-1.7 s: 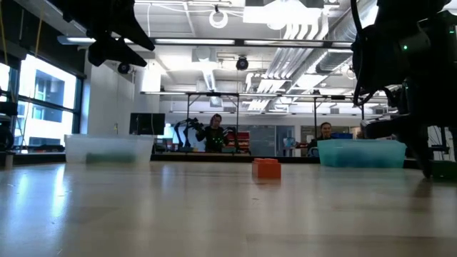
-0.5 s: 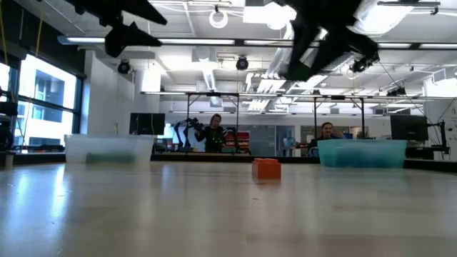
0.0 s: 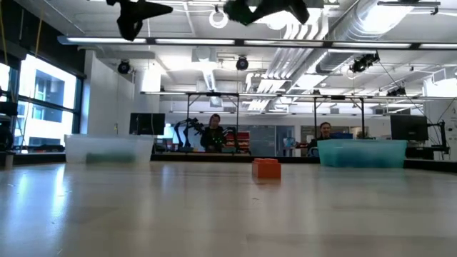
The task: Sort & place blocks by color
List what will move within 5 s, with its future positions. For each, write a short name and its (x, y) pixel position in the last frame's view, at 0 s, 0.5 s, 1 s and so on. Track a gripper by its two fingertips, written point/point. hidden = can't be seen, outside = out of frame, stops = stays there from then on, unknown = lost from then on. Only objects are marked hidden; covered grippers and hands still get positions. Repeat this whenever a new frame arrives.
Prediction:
green block: (235, 10) hidden hidden hidden hidden hidden hidden (147, 63) (123, 113) (114, 134) (116, 144)
robot's left gripper: (172, 9)/outside outside outside outside outside outside outside (152, 74)/(155, 70) (131, 114)/(137, 113) (118, 136)/(127, 135) (117, 136)/(127, 136)
robot's right gripper: (236, 13)/(244, 23) outside outside outside outside outside outside/(204, 18) (206, 23)/(218, 43) (206, 23)/(218, 43) (215, 35)/(229, 55) (231, 49)/(249, 66)

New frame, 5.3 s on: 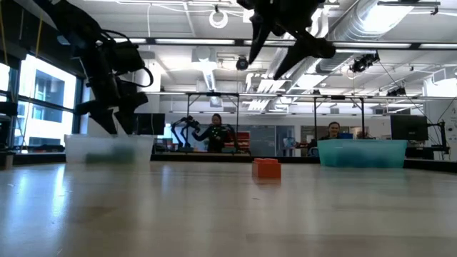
orange-red block: (266, 168) (266, 168) (267, 168) (260, 154) (249, 129) (242, 69) (236, 0) hidden hidden hidden hidden
robot's left gripper: (116, 136)/(129, 135) (127, 109)/(140, 106) (133, 95)/(145, 91) (136, 94)/(147, 89) (138, 93)/(147, 86) (161, 78)/(166, 65) (201, 28)/(201, 6) outside outside outside outside
robot's right gripper: (250, 65)/(273, 79) (249, 112)/(277, 122) (255, 152)/(283, 157) (258, 176)/(281, 178) (249, 144)/(260, 148) (215, 53)/(223, 62) outside outside outside outside outside

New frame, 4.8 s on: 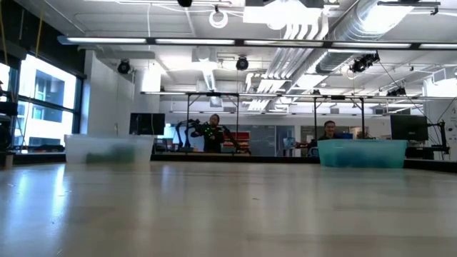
robot's left gripper: outside outside (134, 11)/outside outside outside outside outside (24, 45)/outside (147, 18)/outside outside outside
robot's right gripper: outside outside outside/(227, 0) outside/(239, 17) outside/(241, 19) outside/(244, 23) (251, 4)/(259, 30) outside/(293, 26) outside/(336, 24) (364, 13)/(406, 34) (443, 46)/outside

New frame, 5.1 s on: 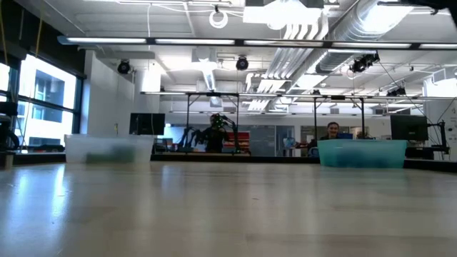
green block: hidden hidden hidden hidden (399, 103) (316, 31) hidden hidden hidden hidden hidden
robot's right gripper: outside outside outside outside (398, 114)/(417, 123) (292, 21)/(302, 28) outside outside outside outside outside

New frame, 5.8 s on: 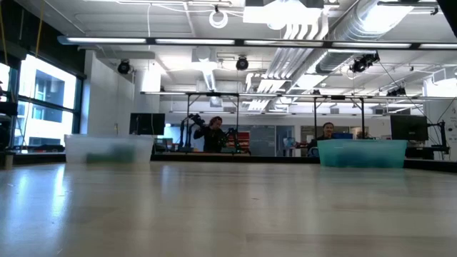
green block: hidden hidden (141, 76) (119, 114) (103, 130) (101, 149) (102, 154) stops
robot's left gripper: outside (183, 13)/(183, 9) (150, 76)/(151, 76) (125, 118)/(128, 118) (110, 131)/(113, 132) (104, 131)/(111, 132) (122, 100)/(129, 96) (139, 27)/(140, 12) (110, 16)/outside (94, 13)/outside (116, 28)/(104, 8)
robot's right gripper: outside outside/(221, 5) (218, 9)/(227, 16) (221, 13)/(229, 19) (222, 14)/(231, 20) (225, 17)/(234, 24) (229, 19)/(238, 26) (226, 41)/(234, 48) (204, 40)/(215, 51) (206, 38)/(216, 49) (236, 59)/(242, 63)

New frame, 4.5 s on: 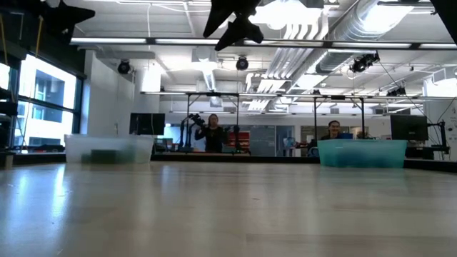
robot's left gripper: (94, 13)/outside (116, 28)/(104, 8) (125, 58)/(119, 41) (125, 67)/(119, 51) stops
robot's right gripper: (206, 38)/(216, 49) (236, 59)/(242, 63) (270, 36)/(272, 39) (306, 17)/(307, 21) (338, 37)/(337, 41) (358, 58)/(356, 63) (357, 69)/(354, 75) (354, 72)/(352, 78) stops

